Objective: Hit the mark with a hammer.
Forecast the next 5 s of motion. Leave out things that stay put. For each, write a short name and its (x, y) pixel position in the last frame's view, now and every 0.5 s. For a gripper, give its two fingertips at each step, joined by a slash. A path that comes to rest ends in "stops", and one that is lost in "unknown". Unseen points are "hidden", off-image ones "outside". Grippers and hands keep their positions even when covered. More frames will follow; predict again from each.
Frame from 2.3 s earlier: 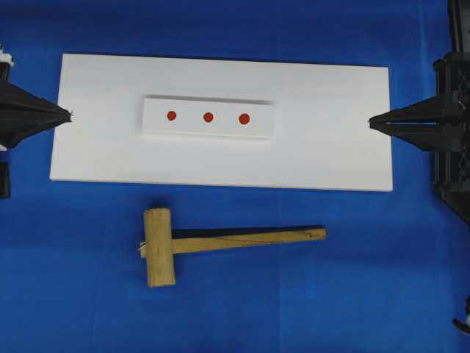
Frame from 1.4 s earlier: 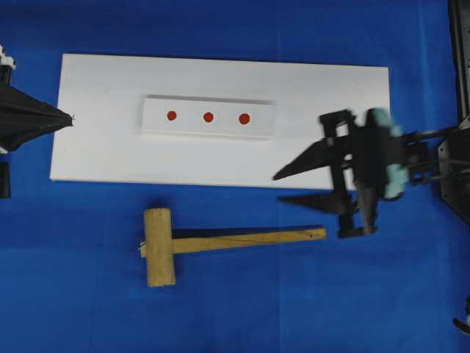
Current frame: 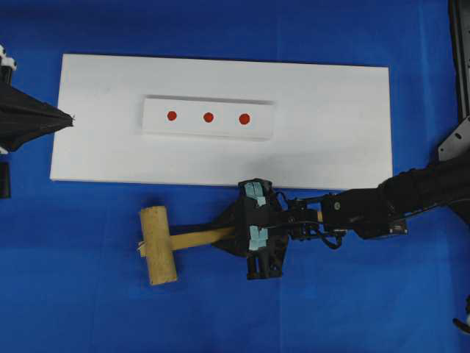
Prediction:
wooden mallet: (231, 241) (241, 244) (251, 229) (251, 184) (251, 138) (245, 117) (241, 109) (240, 106) stops
robot's left gripper: (68, 115)/(68, 119) (67, 114)/(66, 118) (68, 115)/(67, 119) (69, 116)/(68, 120) (69, 115)/(68, 119) (69, 116)/(68, 119) (69, 116)/(68, 119) (77, 110)/(74, 131) (89, 86)/(80, 146) (141, 79)/(138, 138) (165, 89)/(165, 125)
robot's right gripper: (218, 247)/(218, 235) (218, 245)/(218, 237) (226, 228)/(226, 219) (219, 158)/(220, 150) (221, 136)/(222, 127) (224, 112)/(223, 102) (219, 105)/(218, 97) (218, 104)/(217, 96) stops

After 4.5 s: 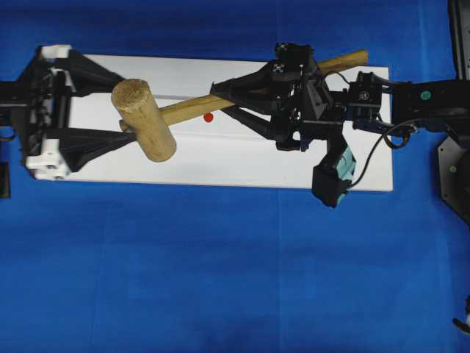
wooden mallet: (239, 106) (239, 104) (240, 106) (239, 107) (235, 108) (232, 115) (231, 120) (232, 118) (238, 114) (245, 110) (248, 108)
robot's left gripper: (140, 79)/(137, 138) (165, 89)/(165, 125) (165, 94)/(166, 123) (165, 94)/(165, 122) (165, 97)/(165, 131) (165, 105)/(164, 139) (165, 107)/(164, 141) (165, 105)/(164, 139) (160, 88)/(160, 147) (97, 89)/(95, 147) (39, 95)/(34, 153)
robot's right gripper: (218, 104)/(217, 96) (218, 101)/(217, 93) (220, 103)/(219, 95) (229, 122)/(219, 69) (242, 149)/(234, 86) (244, 134)/(242, 73) (244, 114)/(244, 104) (244, 114)/(244, 110) (245, 114)/(246, 110) (261, 118)/(261, 114) (261, 117)/(261, 114)

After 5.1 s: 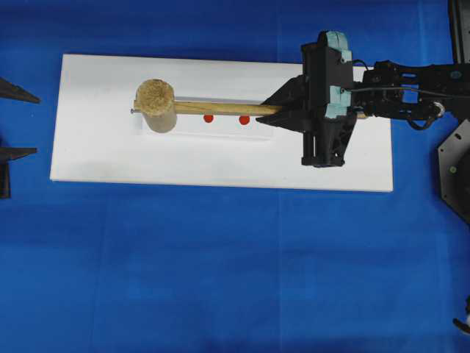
wooden mallet: (249, 107) (248, 83) (252, 103) (260, 90) (268, 88) (278, 105) (293, 104) (317, 88) (329, 89) (323, 111) (324, 92)
robot's right gripper: (259, 115)/(260, 112) (258, 97)/(259, 94) (260, 117)/(261, 114) (261, 119)/(262, 117) (289, 101)/(290, 98) (296, 116)/(296, 113) (294, 130)/(295, 127) (331, 104)/(332, 101) (334, 113)/(335, 110) (331, 132)/(332, 129) (335, 110)/(335, 107)

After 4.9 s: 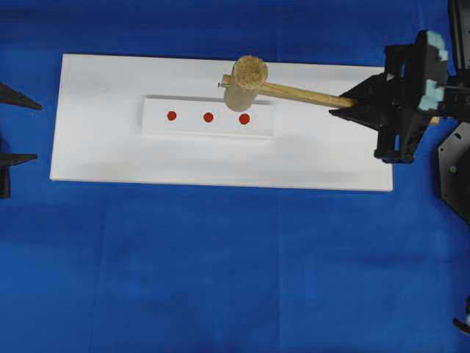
wooden mallet: (329, 90) (286, 103) (251, 113) (248, 113) (246, 115) (246, 115) (246, 114) (239, 118) (219, 129) (219, 127) (221, 120)
robot's left gripper: (41, 103)/(35, 160) (41, 102)/(35, 159) (42, 103)/(37, 160) (71, 94)/(69, 153) (132, 87)/(133, 149) (171, 81)/(176, 138) (174, 95)/(177, 127) (174, 96)/(177, 128) (174, 97)/(177, 128) (175, 99)/(181, 125) (165, 103)/(176, 103)
robot's right gripper: (334, 110)/(335, 107) (309, 118)/(309, 114) (255, 123)/(255, 120) (254, 123)/(254, 119) (254, 123)/(254, 119) (254, 124)/(254, 121) (254, 123)/(254, 119) (254, 123)/(255, 119) (249, 147)/(256, 93) stops

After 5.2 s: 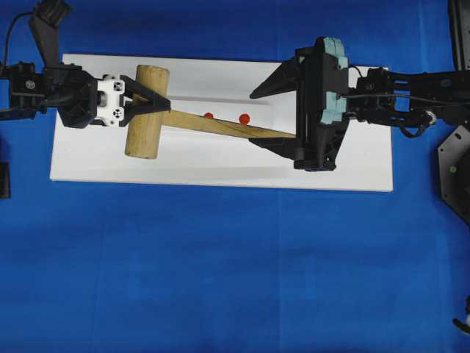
wooden mallet: (222, 116) (227, 115) (230, 116) (229, 114) (230, 117) (253, 123) (272, 124) (272, 171) (254, 226) (244, 241) (236, 250)
robot's left gripper: (162, 104)/(173, 102) (163, 104)/(174, 102) (164, 106)/(174, 104) (164, 100)/(173, 99) (160, 104)/(176, 103) (136, 106)/(149, 106) (104, 109)/(112, 109) (105, 91)/(111, 130) (105, 82)/(108, 135) (99, 80)/(101, 133) (96, 79)/(99, 132)
robot's right gripper: (249, 144)/(256, 91) (234, 150)/(240, 102) (235, 130)/(236, 123) (235, 130)/(236, 123) (235, 130)/(235, 123) (258, 131)/(259, 124) (278, 131)/(279, 124) (273, 172)/(273, 165) (261, 229)/(261, 221) (241, 238)/(242, 232) (231, 251)/(231, 245)

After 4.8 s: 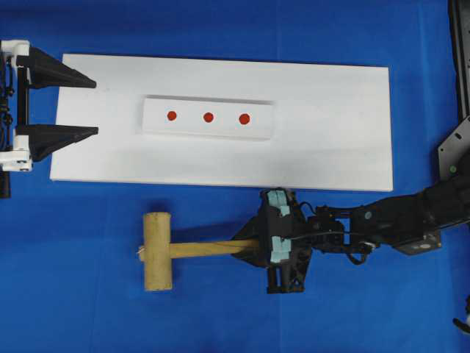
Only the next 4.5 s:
robot's left gripper: (96, 80)/(98, 133) (96, 79)/(98, 132) (96, 78)/(98, 131) (93, 77)/(96, 130) (75, 76)/(75, 132) (57, 87)/(55, 145) (54, 100)/(51, 155) stops
robot's right gripper: (233, 251)/(233, 244) (232, 250)/(233, 243) (233, 258)/(237, 232) (238, 246)/(238, 198) (295, 162)/(296, 112) (361, 166)/(359, 117) (376, 164)/(379, 120) stops

